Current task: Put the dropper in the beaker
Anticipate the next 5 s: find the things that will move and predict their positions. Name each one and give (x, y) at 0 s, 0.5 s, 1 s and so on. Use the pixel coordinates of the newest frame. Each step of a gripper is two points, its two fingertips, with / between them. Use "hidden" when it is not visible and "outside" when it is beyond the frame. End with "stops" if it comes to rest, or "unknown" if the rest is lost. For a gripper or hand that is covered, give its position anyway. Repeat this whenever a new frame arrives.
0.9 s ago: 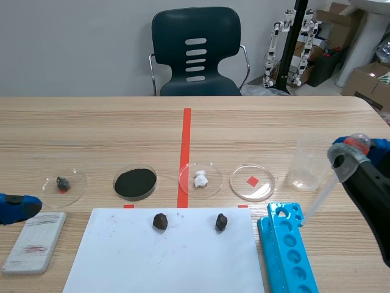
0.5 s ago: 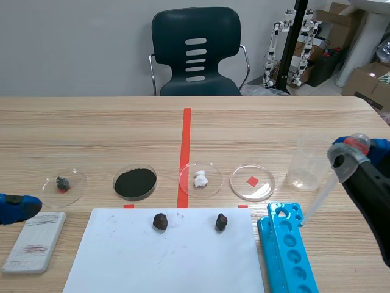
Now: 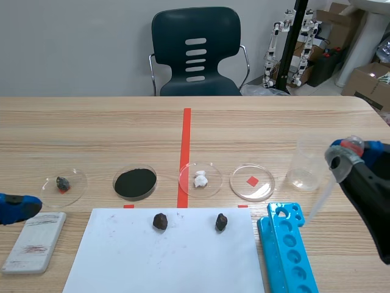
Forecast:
clear plastic dropper with red band: (333, 179) (343, 133) (324, 110) (310, 116) (307, 134) (320, 134) (341, 125) (363, 116) (363, 108) (346, 113) (324, 133)
robot's right gripper: (338, 154)/(340, 152) (347, 110)/(349, 110) (342, 66)/(343, 65) (310, 102)/(311, 102) (311, 115)/(312, 115) (312, 122)/(313, 121) (313, 86)/(314, 86) (378, 61)/(380, 60) outside (360, 78)/(361, 78) (333, 108)/(334, 108)

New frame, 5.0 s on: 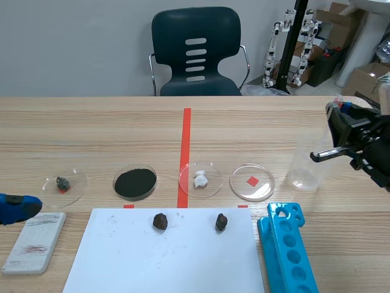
clear plastic dropper with red band: (324, 133) (318, 143) (311, 151) (305, 149) stops
robot's right gripper: (333, 108)/(334, 108) (322, 121)/(323, 121) (318, 129)/(319, 129) (303, 133)/(335, 124) (302, 128)/(344, 113) (306, 145)/(349, 125) stops

